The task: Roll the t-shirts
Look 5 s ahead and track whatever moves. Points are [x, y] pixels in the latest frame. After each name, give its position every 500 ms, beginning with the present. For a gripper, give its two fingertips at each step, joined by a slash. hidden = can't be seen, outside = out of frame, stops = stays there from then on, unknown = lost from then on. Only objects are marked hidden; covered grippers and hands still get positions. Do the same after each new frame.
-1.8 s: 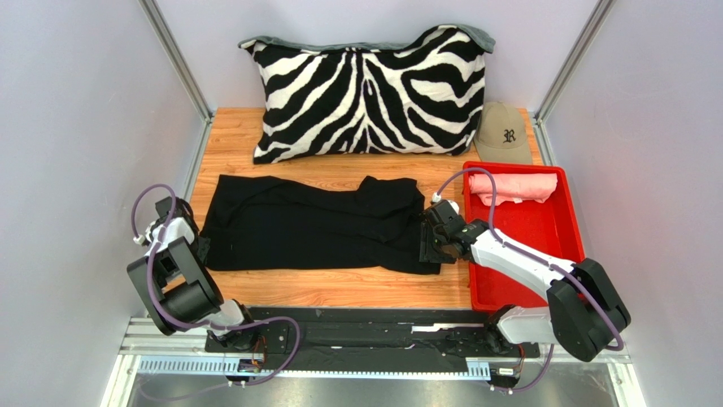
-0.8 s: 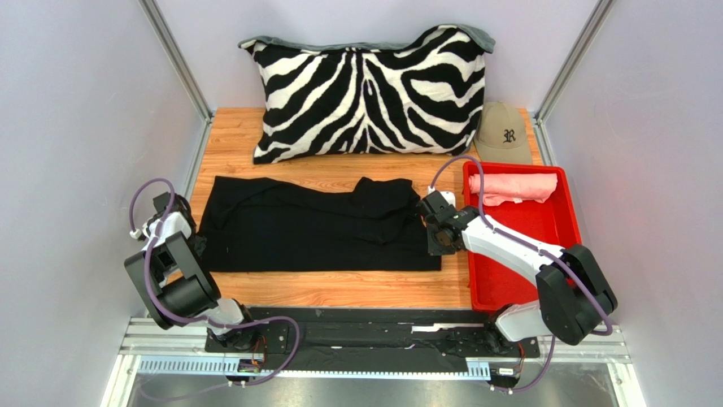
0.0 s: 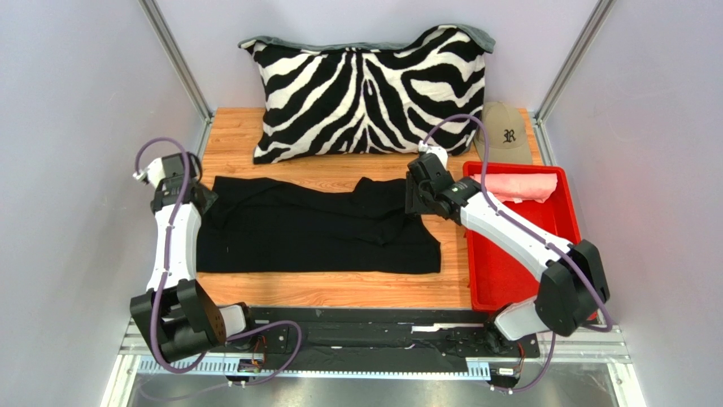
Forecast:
left gripper: [218, 198]/[206, 215] [306, 191]/[282, 199] [334, 204]/[308, 207] [348, 213]/[322, 214] [356, 215]/[331, 215] [357, 214]/[332, 213] [356, 214]/[331, 213] [355, 216]/[330, 215] [356, 219]/[331, 217] [359, 236]/[335, 231] [372, 249]/[350, 243]
right gripper: [407, 213]/[428, 215] [397, 197]/[420, 199] [395, 197]/[417, 200] [392, 182]/[413, 185] [395, 192]/[416, 196] [396, 206]/[416, 210] [387, 188]/[402, 193] [380, 164]/[388, 168] [382, 157]/[390, 159] [388, 150]/[403, 155] [399, 155]/[417, 160]

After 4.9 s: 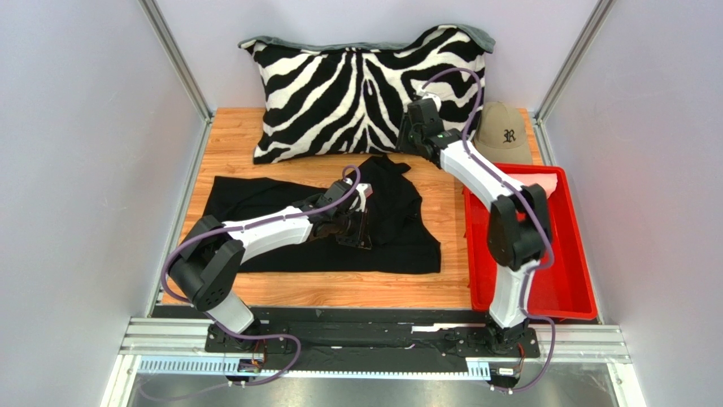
black t-shirt: [320, 225] [320, 225] [320, 225] [320, 225] [320, 225] [320, 225] [320, 225] [325, 225] [340, 226] [350, 226] [350, 226]
left gripper: [372, 249]/[349, 243] [376, 252]/[355, 246] [388, 228]/[367, 225] [375, 221]/[353, 218] [367, 219]/[345, 218] [366, 230]/[345, 228] [361, 218]/[342, 218] [345, 200]/[332, 202] [310, 183]/[299, 187] [267, 180]/[255, 191] [247, 181]/[235, 196]
right gripper: [396, 149]/[415, 155] [418, 198]/[437, 205] [418, 231]/[439, 237] [404, 239]/[426, 242] [387, 221]/[410, 222] [377, 196]/[398, 197] [395, 216]/[414, 218] [411, 226]/[427, 230] [426, 223]/[441, 229] [429, 207]/[445, 215] [419, 195]/[438, 203]

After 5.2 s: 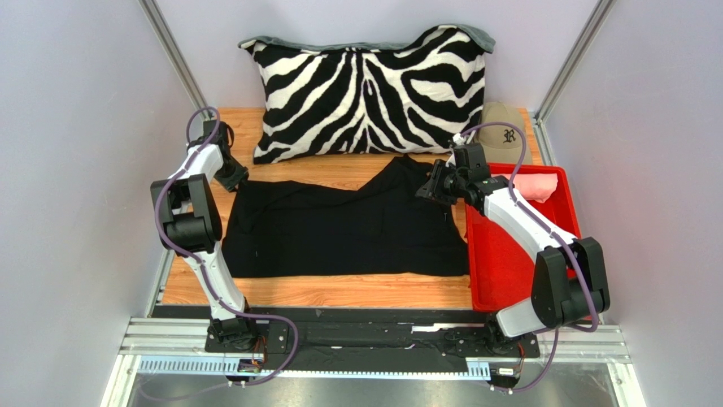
black t-shirt: [350, 226] [350, 226] [350, 226] [350, 226] [348, 225] [346, 223] [346, 223] [346, 222] [348, 215] stops
left gripper: [246, 179]/[235, 191] [245, 180]/[235, 192] [243, 181]/[237, 189] [242, 182]/[238, 186] [239, 172]/[236, 174] [239, 156]/[236, 158] [243, 156]/[239, 158] [244, 156]/[241, 158] [242, 156]/[239, 158] [239, 156]/[235, 158] [233, 156]/[230, 158]
right gripper: [416, 196]/[436, 203] [413, 199]/[433, 205] [413, 200]/[432, 205] [412, 201]/[432, 207] [414, 179]/[432, 186] [423, 157]/[439, 167] [424, 161]/[436, 170] [428, 157]/[434, 162] [437, 145]/[440, 148] [443, 147]/[447, 150] [448, 146]/[451, 149]

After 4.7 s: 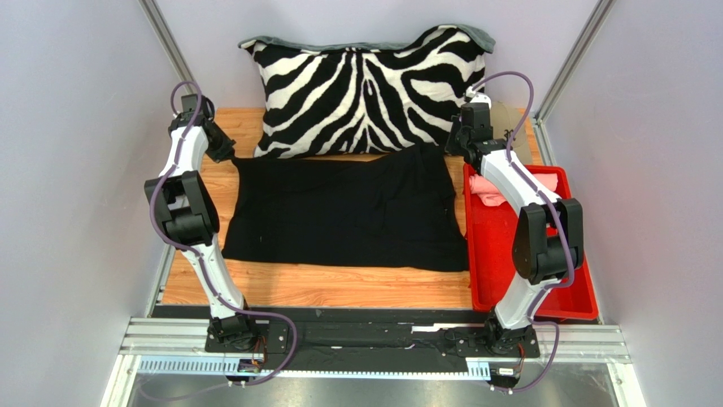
left gripper: [234, 156]/[230, 158] [233, 156]/[230, 158] [232, 160]/[230, 162] [230, 156]/[227, 159] [233, 151]/[231, 153] [239, 151]/[237, 153] [238, 163]/[235, 165] [234, 179]/[231, 181] [233, 193]/[231, 195] [233, 201]/[230, 204] [232, 198]/[226, 207]
right gripper: [445, 148]/[448, 151] [451, 143]/[453, 147] [451, 143]/[454, 146] [445, 136]/[448, 139] [445, 132]/[448, 135] [447, 135]/[450, 138] [444, 153]/[448, 156] [443, 170]/[447, 173] [445, 190]/[448, 194] [447, 204]/[451, 209] [441, 205]/[451, 212]

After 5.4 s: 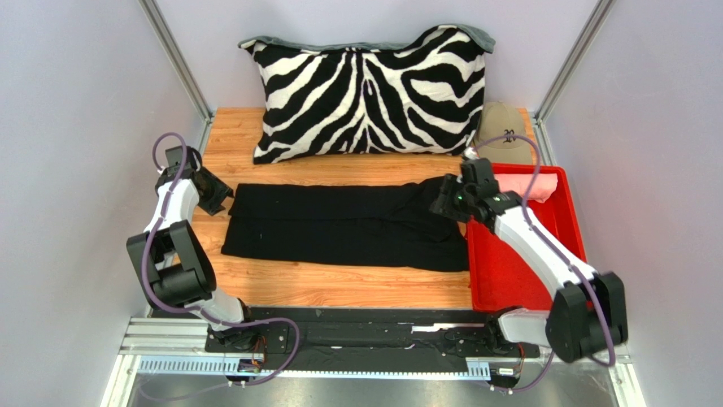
left gripper: [234, 192]/[224, 211] [256, 194]/[237, 211] [265, 199]/[244, 215] [288, 203]/[266, 215] [340, 220]/[318, 221] [376, 238]/[354, 233] [387, 244]/[367, 238] [389, 244]/[374, 238] [388, 240]/[381, 237] [387, 235]/[381, 233] [379, 235]/[374, 233]
right gripper: [430, 210]/[450, 218] [398, 203]/[421, 207] [393, 208]/[416, 209] [387, 227]/[410, 229] [406, 226]/[428, 231] [428, 236]/[449, 243] [433, 245]/[452, 251] [433, 247]/[450, 253] [436, 246]/[447, 250] [437, 241]/[444, 244] [432, 243]/[438, 246]

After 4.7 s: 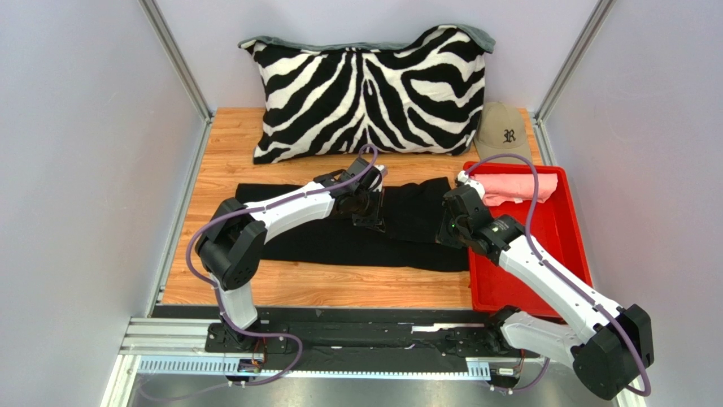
black t-shirt: [348, 225] [348, 225] [348, 226] [348, 226] [348, 226] [348, 226] [347, 226] [342, 226] [334, 225] [324, 223] [317, 222]
left gripper: [385, 232]/[380, 230] [375, 237]/[369, 236] [369, 240]/[364, 239] [369, 237]/[359, 234] [364, 212]/[351, 211] [330, 190]/[324, 191] [319, 191]/[315, 192] [303, 195]/[299, 196] [288, 198]/[283, 199] [273, 198]/[269, 199] [264, 198]/[260, 199]
right gripper: [436, 241]/[443, 244] [428, 245]/[435, 248] [414, 250]/[423, 251] [413, 245]/[428, 247] [433, 208]/[452, 215] [435, 178]/[454, 187] [430, 174]/[449, 183] [427, 173]/[446, 182] [423, 171]/[442, 180] [414, 167]/[433, 177] [407, 166]/[424, 177]

